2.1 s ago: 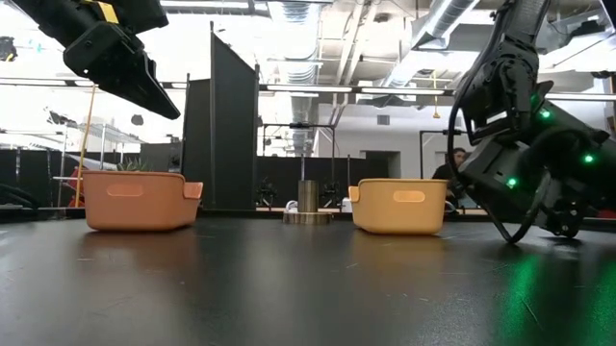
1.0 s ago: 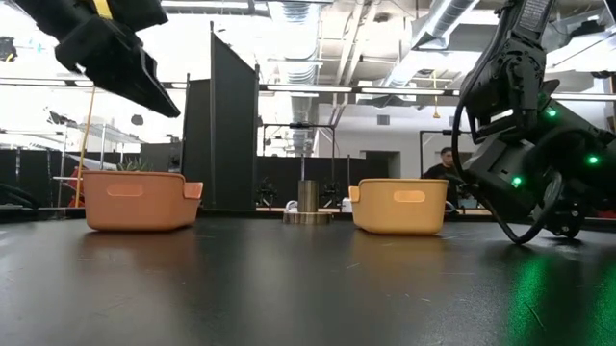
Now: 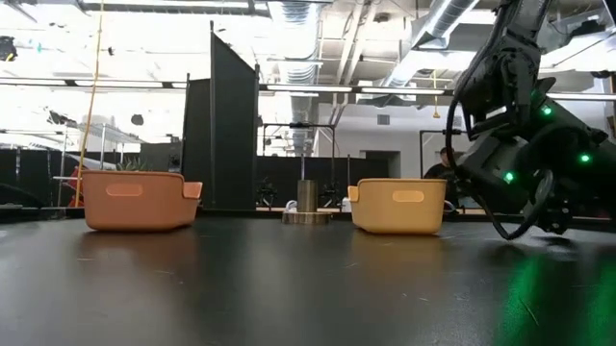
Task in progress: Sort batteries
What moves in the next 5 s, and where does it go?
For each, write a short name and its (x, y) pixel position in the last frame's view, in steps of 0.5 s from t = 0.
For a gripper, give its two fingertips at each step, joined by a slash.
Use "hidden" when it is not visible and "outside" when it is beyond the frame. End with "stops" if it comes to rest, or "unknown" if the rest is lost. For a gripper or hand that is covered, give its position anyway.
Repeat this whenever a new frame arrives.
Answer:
yellow plastic bin: (399, 206) (399, 206) (399, 206) (399, 206) (399, 206) (399, 206) (399, 206) (399, 206) (383, 205) (368, 205) (357, 205)
black and copper battery: hidden hidden hidden hidden hidden (589, 230) (494, 228) (444, 227) (427, 226) (412, 226) (407, 226)
right gripper: (549, 230)/(560, 233) (550, 237)/(556, 237) (574, 230)/(582, 230) outside outside outside (599, 230)/(613, 231) (473, 186)/(494, 186) (444, 207)/(465, 208) (418, 224)/(439, 226) (404, 222)/(425, 225)

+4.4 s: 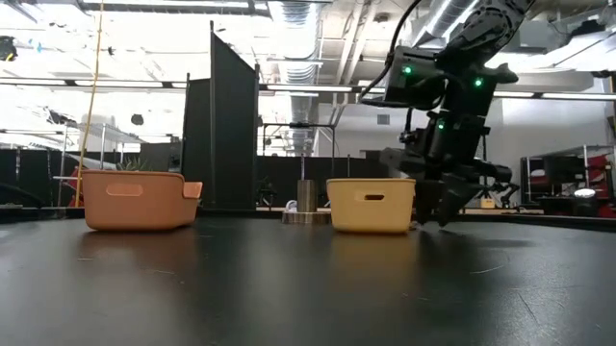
yellow plastic bin: (371, 205) (359, 205) (347, 205) (341, 205) stops
black and copper battery: (413, 226) (408, 226) (402, 226) (405, 226) (415, 226) (419, 226) (414, 195) (374, 171) hidden hidden hidden
right gripper: (421, 224)/(442, 226) (407, 222)/(428, 225) (394, 220)/(414, 224) (398, 227)/(414, 228) (403, 228)/(413, 227) (405, 227)/(414, 226) (401, 195)/(409, 195) (360, 167)/(369, 167) (332, 151)/(347, 153) (368, 108)/(378, 112) (423, 78)/(424, 83)

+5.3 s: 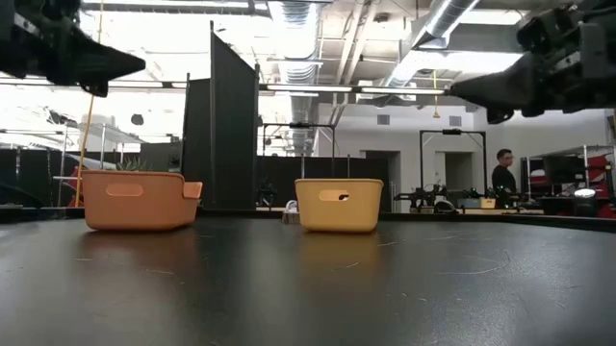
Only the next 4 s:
left gripper: (144, 67)/(144, 62) (139, 78)/(139, 73) stops
right gripper: (449, 87)/(450, 92) (468, 96)/(469, 100) (485, 82)/(486, 86) (493, 78)/(494, 83) stops

